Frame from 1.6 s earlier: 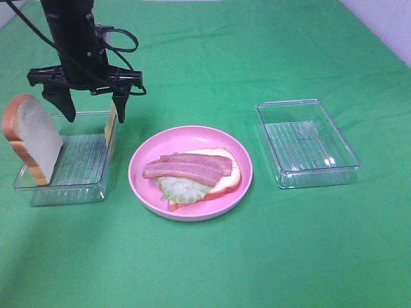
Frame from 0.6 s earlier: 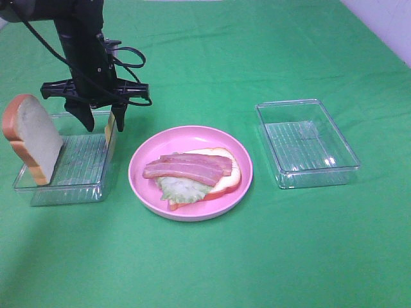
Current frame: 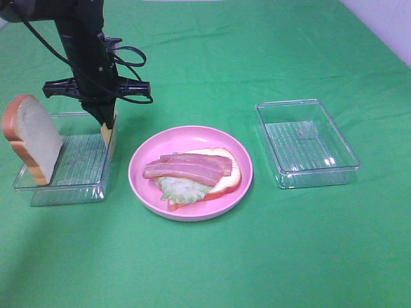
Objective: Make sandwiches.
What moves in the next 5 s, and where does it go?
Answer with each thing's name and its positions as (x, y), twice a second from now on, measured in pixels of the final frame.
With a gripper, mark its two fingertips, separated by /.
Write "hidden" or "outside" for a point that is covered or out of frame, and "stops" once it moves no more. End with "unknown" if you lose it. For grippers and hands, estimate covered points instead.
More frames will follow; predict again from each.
yellow cheese slice: (107, 125) (137, 110) (163, 105) (178, 124) (192, 144) (195, 154) (190, 162) stops
black robot gripper: (105, 127)/(110, 128) (134, 107)/(139, 109) (158, 97)/(164, 100) (170, 117)/(175, 120) (182, 137)/(187, 140) (179, 142)/(197, 148) (144, 108)/(185, 121) (94, 77)/(144, 84) (28, 57)/(84, 58) (7, 76)/(61, 77) (3, 107)/(54, 111)

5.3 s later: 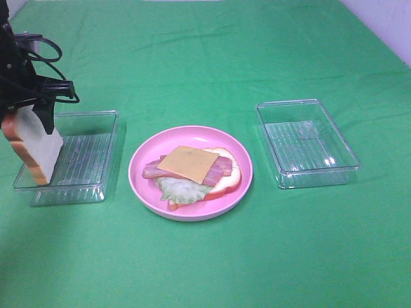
white bread slice: (32, 139) (64, 122) (103, 100) (160, 117) (188, 135) (200, 148) (198, 159) (195, 160) (192, 162) stops
black robot gripper: (0, 128)/(49, 134) (37, 112)/(65, 117) (71, 91)/(99, 93) (128, 113)/(155, 112) (158, 134)/(184, 131) (171, 147)/(196, 144) (163, 162)/(205, 151) (151, 162)/(191, 154) (123, 144)/(162, 139) (54, 77)/(98, 79) outside

